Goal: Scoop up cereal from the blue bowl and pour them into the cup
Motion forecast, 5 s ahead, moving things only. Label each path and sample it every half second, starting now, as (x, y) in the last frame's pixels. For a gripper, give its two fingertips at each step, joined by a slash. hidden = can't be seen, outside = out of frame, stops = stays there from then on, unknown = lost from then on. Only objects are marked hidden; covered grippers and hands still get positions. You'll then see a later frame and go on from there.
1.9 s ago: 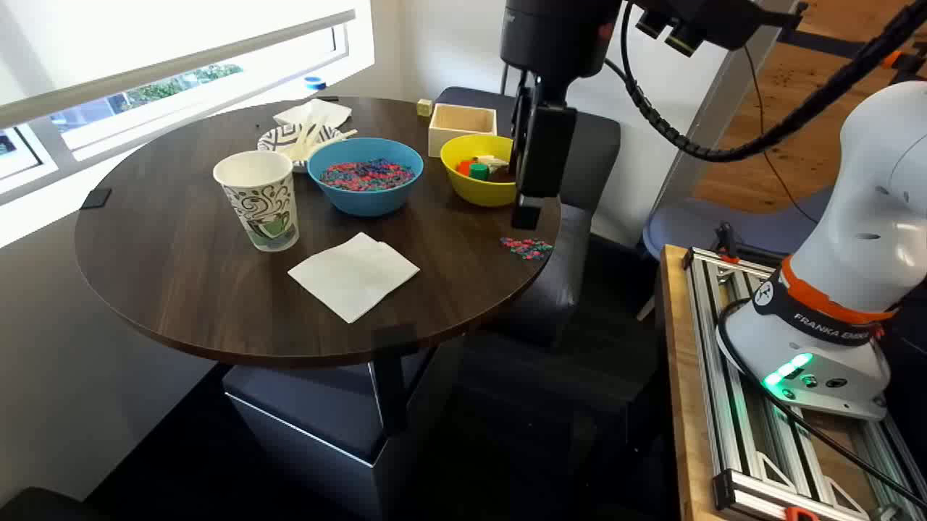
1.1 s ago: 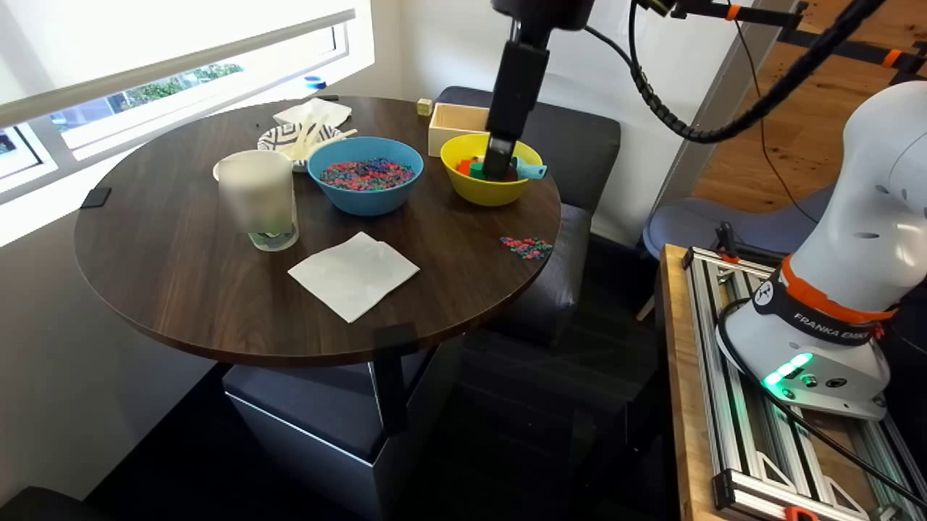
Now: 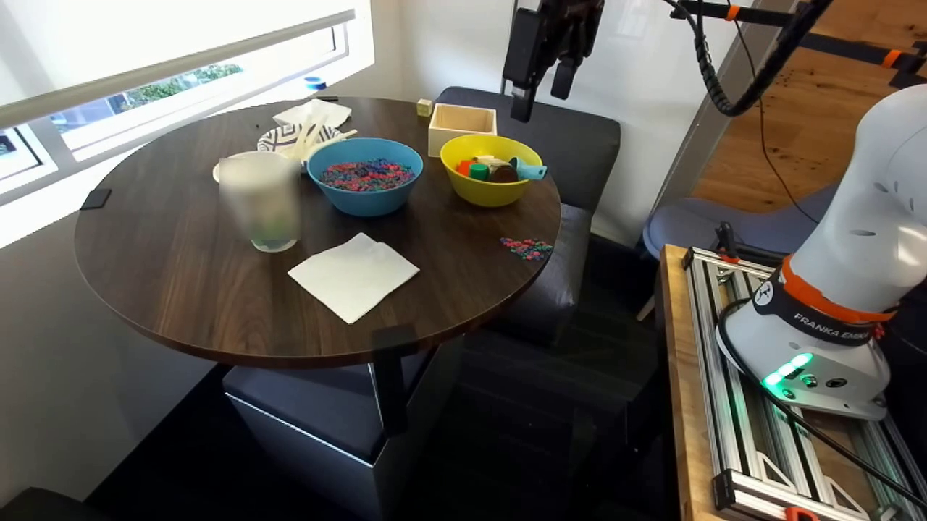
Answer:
gripper: (558, 97)/(523, 119) (575, 108)/(529, 125) (568, 111)/(512, 114) (591, 125)/(533, 129) (583, 128)/(525, 129) (574, 155)/(519, 150) (571, 157)/(517, 152) (572, 161)/(519, 158) (560, 170)/(509, 165) (546, 177)/(504, 172) (527, 177)/(515, 175)

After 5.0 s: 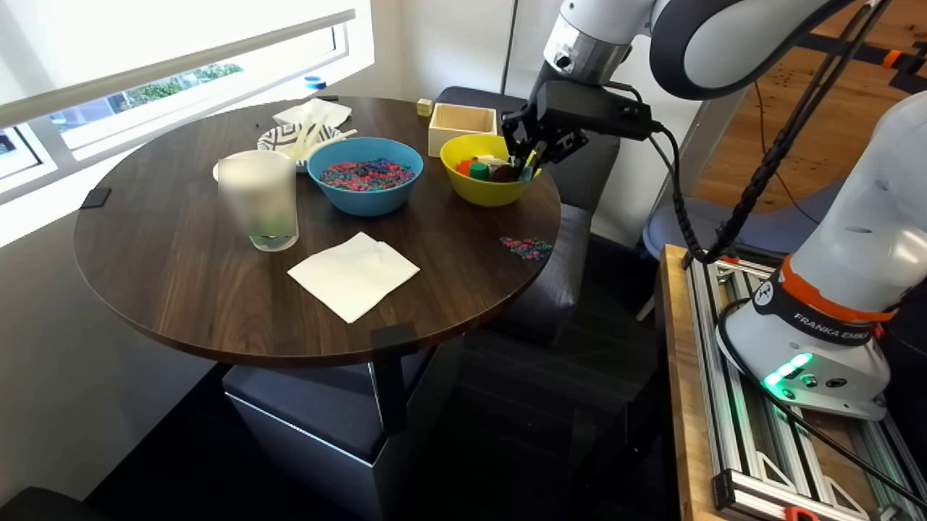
blue measuring scoop: (508, 171) (510, 168) (511, 170) (511, 170) (513, 153) (512, 127) (501, 106) (484, 87) (474, 87) (471, 100) (436, 97)
gripper: (527, 177)/(515, 175) (520, 176)/(516, 176) (532, 185)/(505, 182) (522, 185)/(514, 184) (536, 170)/(531, 170) (541, 128)/(537, 129) (542, 116)/(538, 116) (536, 64)/(534, 63) (523, 67)/(521, 66) (516, 73)/(514, 72) (467, 67)/(465, 68)

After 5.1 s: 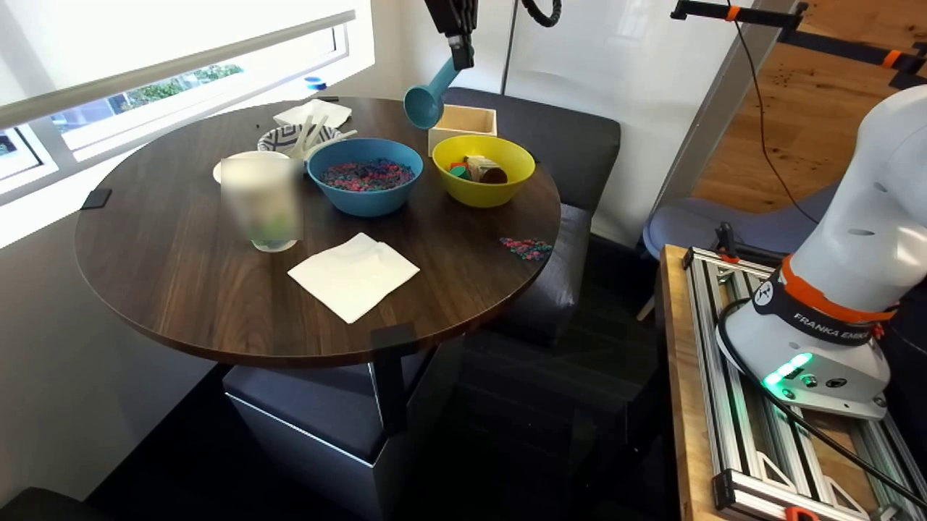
blue measuring scoop: (432, 97) (418, 111) (404, 125) (393, 136) (396, 139) (400, 151) (399, 164) (397, 172) (381, 178) (366, 178) (354, 162)
gripper: (467, 68)/(465, 69) (444, 74)/(442, 76) (428, 105)/(427, 107) (423, 114)/(422, 116) (424, 113)/(424, 116) (429, 125)/(430, 127) (432, 139)/(432, 141) (431, 146)/(430, 147) (421, 154)/(419, 153) (405, 153)/(402, 152) (397, 136)/(393, 133)

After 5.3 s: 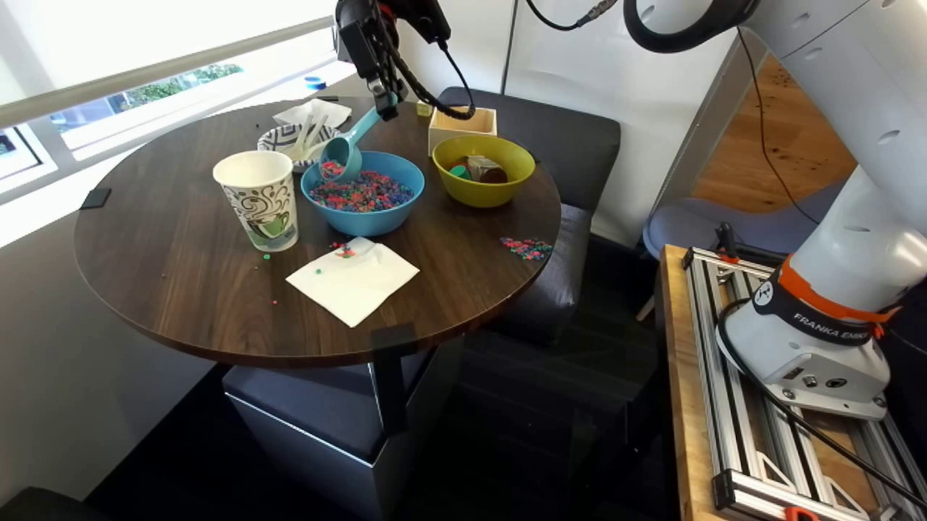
blue measuring scoop: (348, 149) (332, 114) (304, 76) (283, 60) (276, 70) (285, 113) (284, 134) (273, 130) (274, 137) (276, 142) (276, 153)
gripper: (392, 121)/(389, 118) (393, 90)/(390, 85) (375, 62)/(374, 55) (358, 29)/(357, 22) (342, 53)/(340, 47) (348, 98)/(346, 93) (340, 115)/(337, 111) (328, 112)/(325, 108) (330, 120)/(327, 117) (332, 125)/(329, 123) (333, 135)/(330, 133)

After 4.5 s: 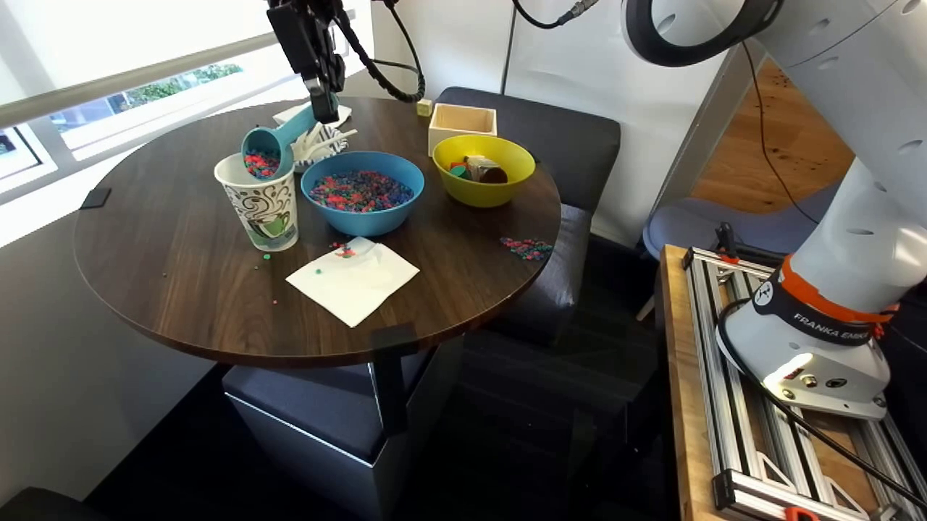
blue measuring scoop: (277, 142) (276, 153) (276, 165) (283, 164) (277, 160) (271, 156) (268, 147) (265, 135) (260, 124) (254, 116) (263, 82)
gripper: (332, 125)/(329, 123) (332, 135)/(330, 134) (331, 145)/(329, 145) (338, 144)/(336, 144) (335, 135)/(333, 135) (328, 133)/(327, 135) (324, 127)/(323, 129) (317, 112)/(316, 114) (319, 101)/(319, 103) (310, 92)/(310, 96) (305, 84)/(305, 88)

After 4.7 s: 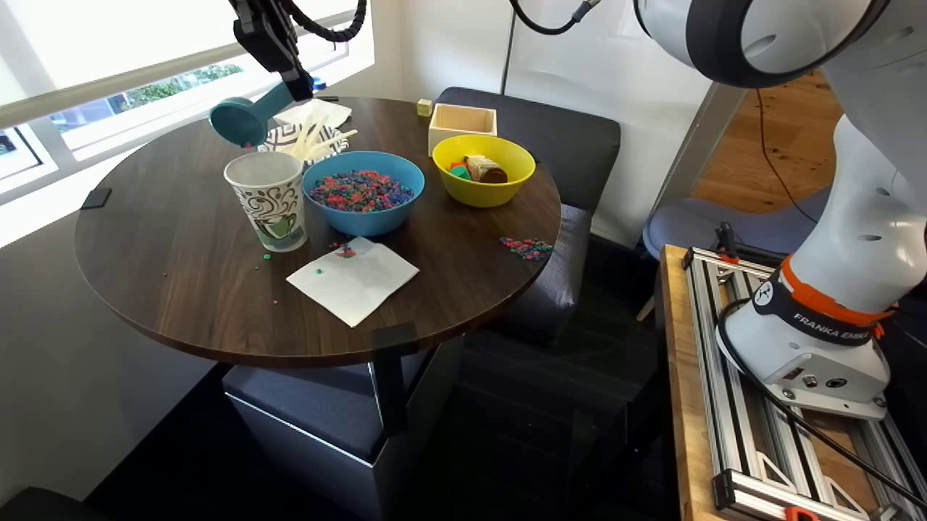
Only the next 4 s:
blue measuring scoop: (252, 113) (268, 66) (285, 20) (300, 8) (339, 67) (317, 84) (313, 95) (314, 121) (306, 151)
gripper: (307, 92)/(307, 95) (303, 77)/(303, 80) outside (352, 5)/(350, 4) (383, 61)/(381, 60) (357, 80)/(354, 78) (342, 90)/(338, 88) (341, 108)/(335, 105) (352, 110)/(322, 97)

